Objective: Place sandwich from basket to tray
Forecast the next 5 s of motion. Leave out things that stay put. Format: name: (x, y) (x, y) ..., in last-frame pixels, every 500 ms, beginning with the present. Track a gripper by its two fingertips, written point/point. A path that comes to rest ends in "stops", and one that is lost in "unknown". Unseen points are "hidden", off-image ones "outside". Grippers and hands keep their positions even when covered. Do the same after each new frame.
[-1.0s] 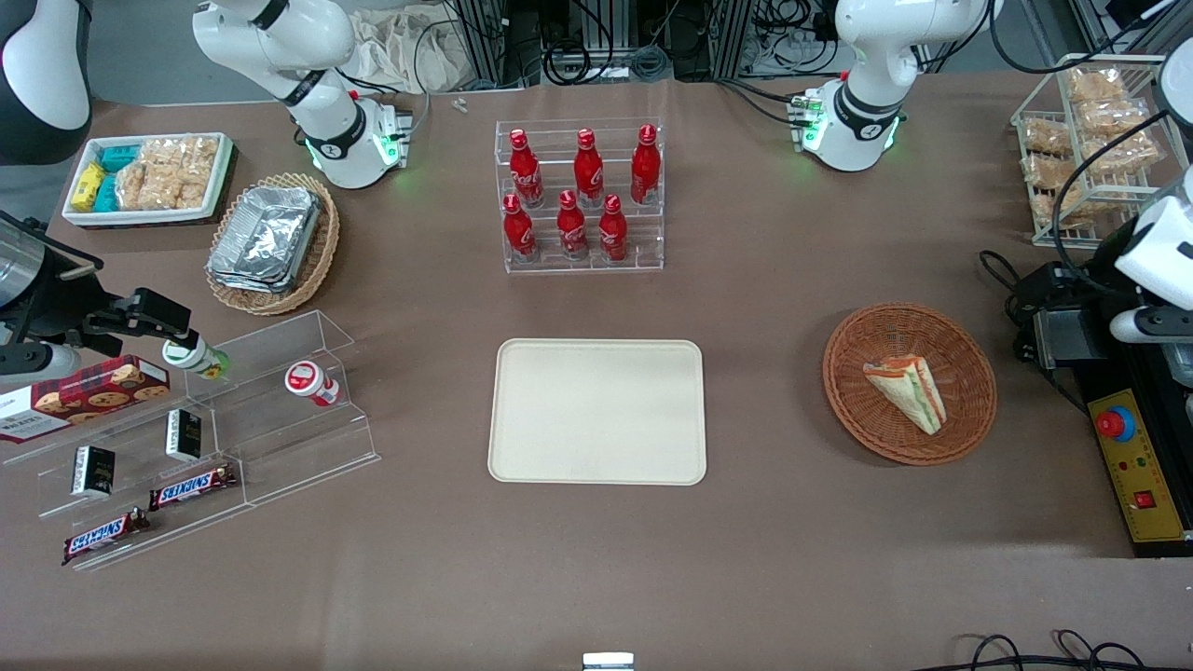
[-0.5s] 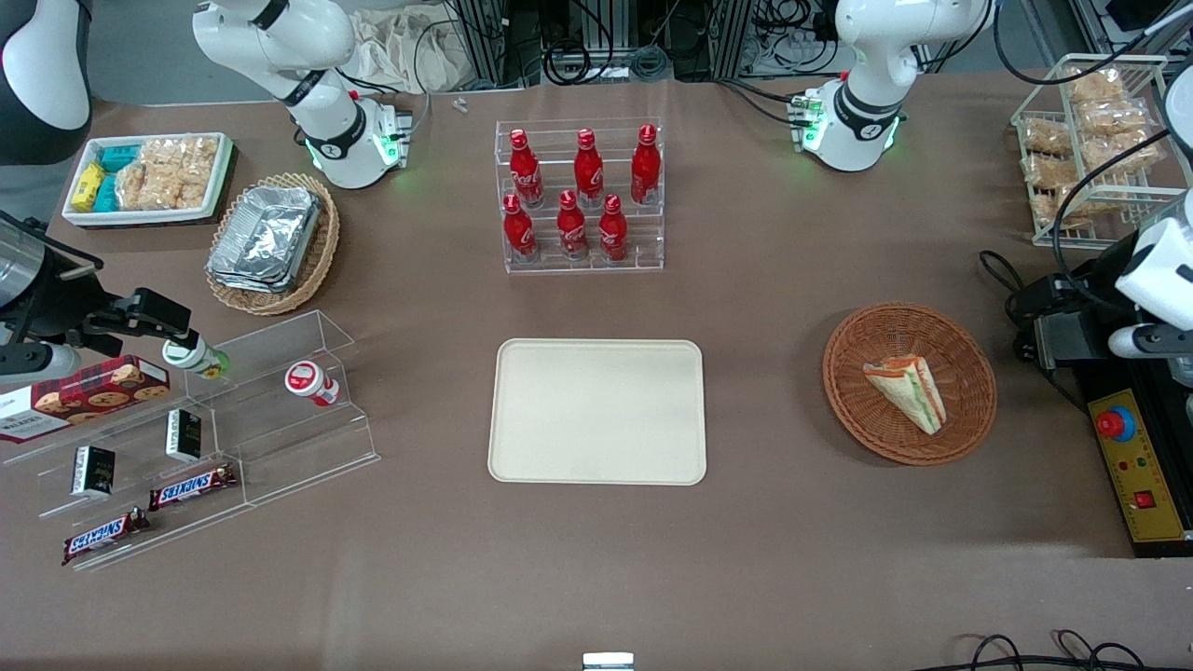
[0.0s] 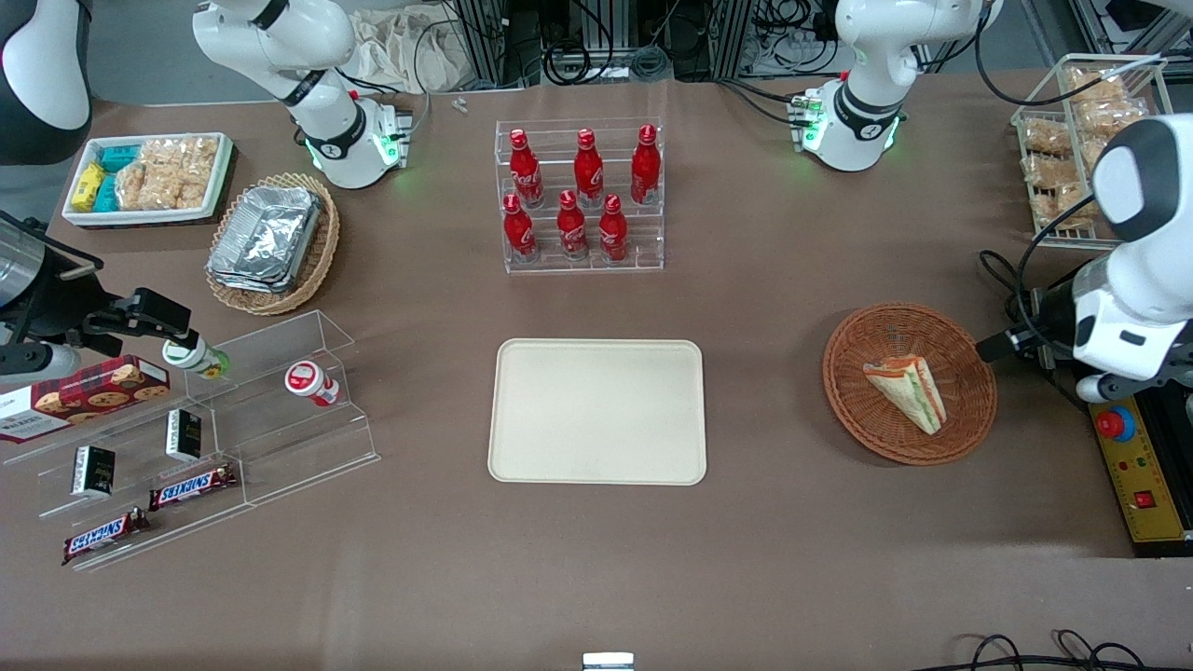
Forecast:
wrapped triangular sandwich: (910, 390) (910, 390) (910, 390) (910, 390) (910, 390) (922, 381) (941, 368) (941, 354) (835, 345) hidden hidden
gripper: (982, 357)/(1038, 334) (936, 378)/(975, 346) (921, 389)/(953, 354) (907, 398)/(938, 363) (903, 401)/(933, 367) (902, 399)/(920, 378) (917, 392)/(927, 381) (959, 354)/(968, 348) (806, 341)/(819, 339) (684, 384)/(695, 384) (675, 396)/(685, 396)

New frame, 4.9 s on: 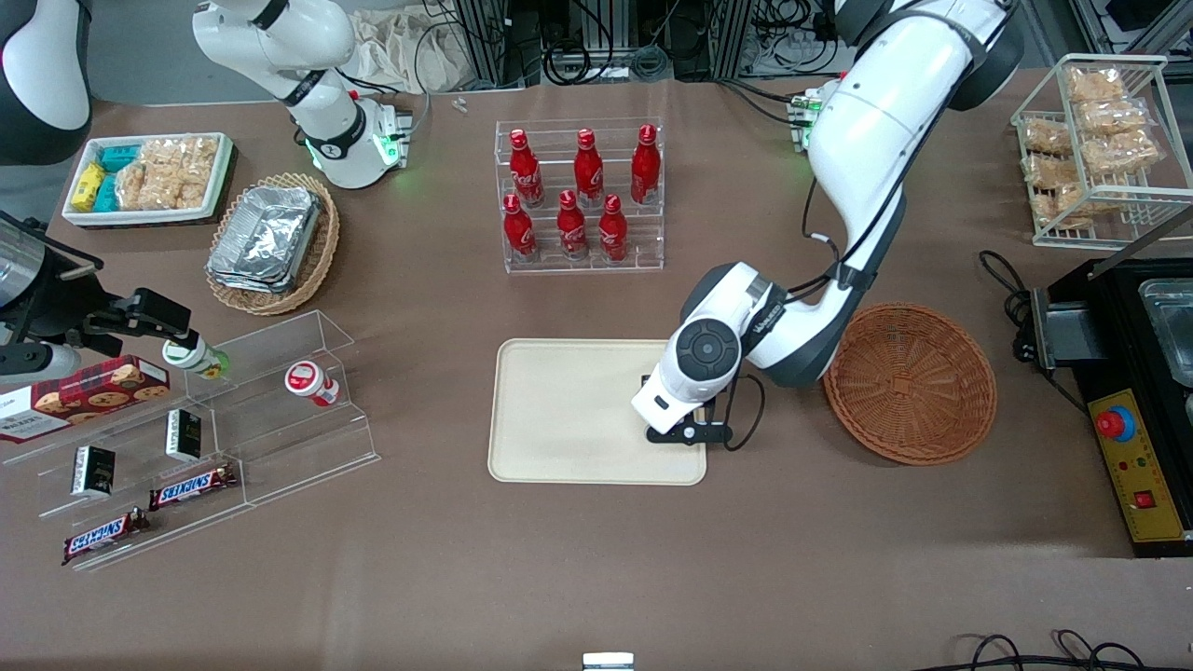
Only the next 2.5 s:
gripper: (673, 394)/(683, 393) (670, 398)/(691, 398) (657, 408)/(709, 406) (752, 412)/(813, 399) (830, 392)/(894, 373) (942, 338)/(1012, 327)

